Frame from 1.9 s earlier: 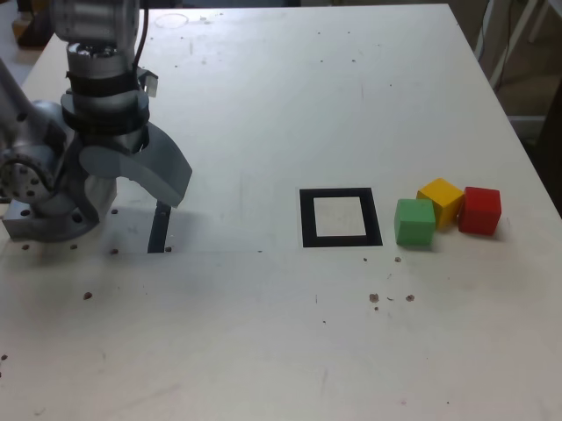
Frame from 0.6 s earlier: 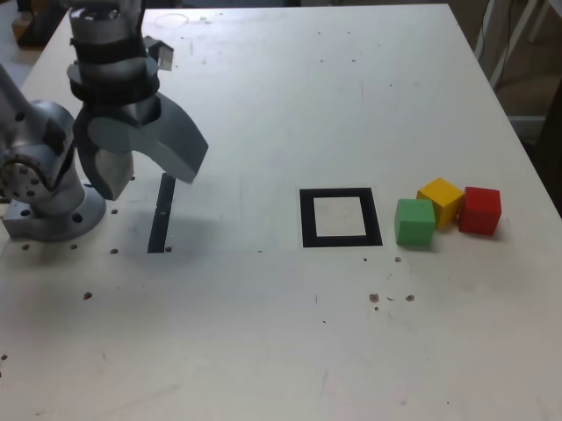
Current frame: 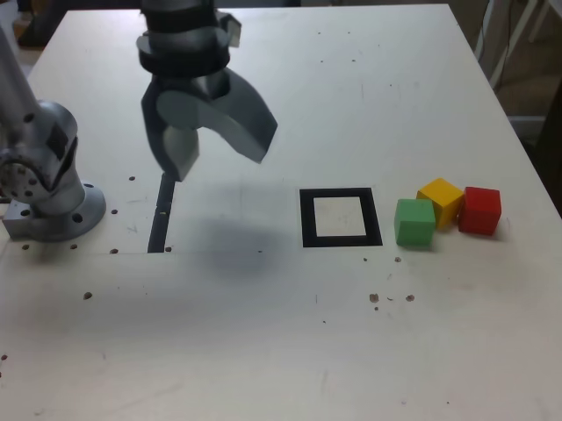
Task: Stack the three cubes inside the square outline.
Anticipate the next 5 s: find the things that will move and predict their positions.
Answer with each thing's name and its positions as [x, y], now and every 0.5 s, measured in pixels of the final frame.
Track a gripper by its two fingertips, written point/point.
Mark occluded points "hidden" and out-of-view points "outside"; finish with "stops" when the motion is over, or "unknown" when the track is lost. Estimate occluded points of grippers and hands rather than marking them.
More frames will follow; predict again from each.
gripper: [272, 184]/[190, 172] [344, 178]/[261, 161] [410, 158]/[323, 145] [479, 131]/[391, 143] [474, 140]/[408, 168] [503, 143]/[454, 183] [507, 149]/[474, 197] [518, 160]/[497, 213] [512, 173]/[500, 228] [501, 185]/[496, 233] [495, 179]/[492, 226]

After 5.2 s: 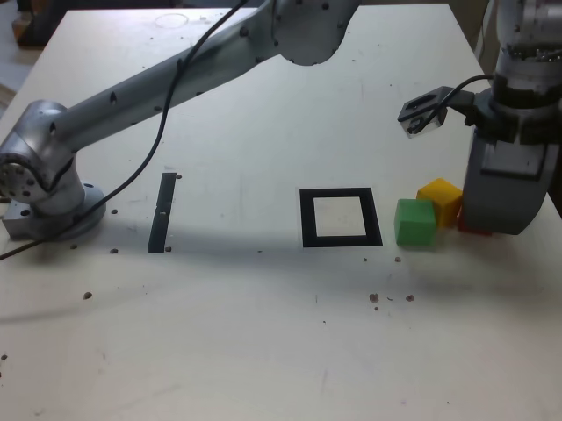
red cube: [479, 210] [478, 209] hidden hidden hidden hidden hidden hidden [372, 141] [350, 144] [335, 173]
gripper: [495, 181]/[492, 227] [490, 186]/[489, 226] [486, 194]/[485, 232] [482, 206]/[481, 234] [479, 214]/[479, 229] [482, 209]/[479, 225] [489, 184]/[483, 200] [446, 167]/[436, 177] [365, 155]/[353, 157] [344, 160]/[331, 162] [336, 186]/[322, 188]

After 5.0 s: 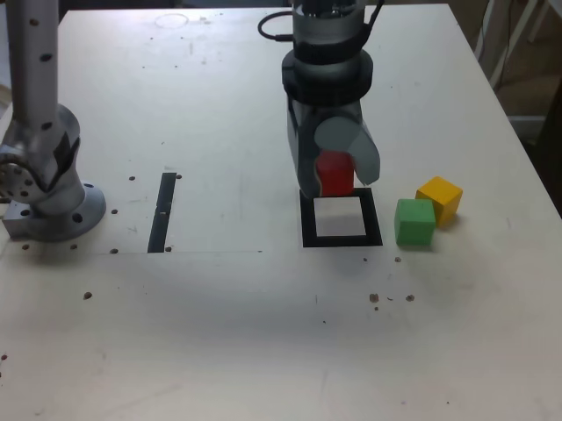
red cube: [335, 173] [336, 184] [338, 195] [333, 203] stops
gripper: [336, 186]/[322, 188] [338, 211]/[325, 211] [341, 214]/[328, 214] [384, 217]/[318, 214] [385, 218]/[309, 213] [373, 198]/[296, 193] [338, 172]/[256, 163] [357, 148]/[273, 130] [438, 171]/[361, 132] [467, 200]/[407, 150] [478, 225]/[418, 175]

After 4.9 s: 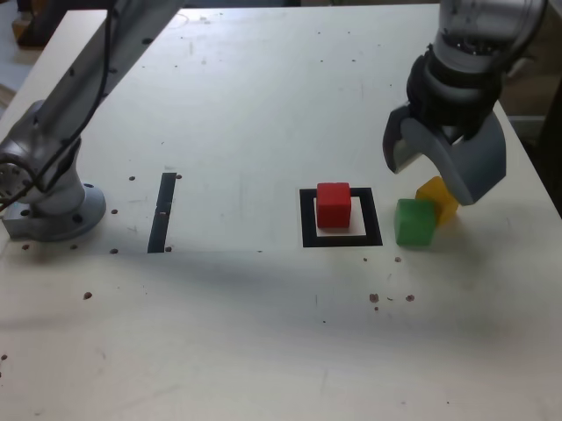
yellow cube: [439, 201] [439, 201] [438, 201] [436, 200] [434, 189] [405, 157] [349, 152] [333, 156] [334, 171] [335, 176] [335, 178]
gripper: [472, 217]/[413, 166] [479, 231]/[421, 185] [453, 232]/[409, 195] [455, 228]/[422, 202] [444, 212]/[425, 198] [429, 150]/[405, 139] [359, 160]/[333, 154] [341, 177]/[316, 172] [344, 188]/[320, 184] [346, 194]/[322, 190] [376, 200]/[318, 189]

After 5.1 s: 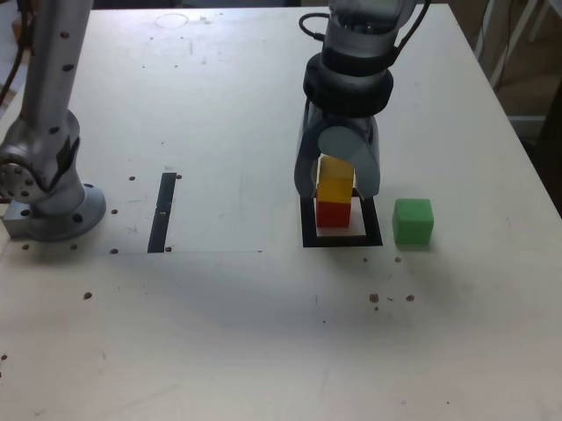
green cube: [413, 221] [413, 221] [413, 221] [413, 221] [413, 221] [413, 221] [412, 221] [411, 222] [408, 224] [401, 208] [368, 151]
gripper: [383, 200]/[315, 187] [379, 154]/[298, 136] [440, 165]/[351, 143] [458, 202]/[373, 175] [459, 222]/[378, 192] [459, 239]/[382, 209] [455, 252]/[385, 224] [429, 243]/[387, 226] [417, 250]/[387, 238] [408, 231]/[392, 225] [375, 153]/[358, 148]

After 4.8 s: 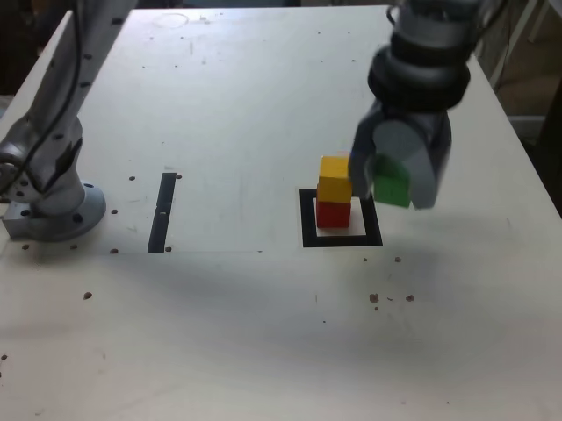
green cube: [393, 182] [340, 115] [333, 128] [332, 138] [335, 145] [335, 149] [332, 153] [338, 155] stops
gripper: [396, 199]/[380, 194] [345, 134]/[329, 129] [332, 144]/[316, 141] [334, 160]/[317, 157] [339, 166]/[322, 163] [341, 168]/[322, 164] [352, 177]/[318, 170] [399, 183]/[318, 165] [386, 149]/[301, 135] [300, 104]/[213, 92] [213, 161]/[134, 141]

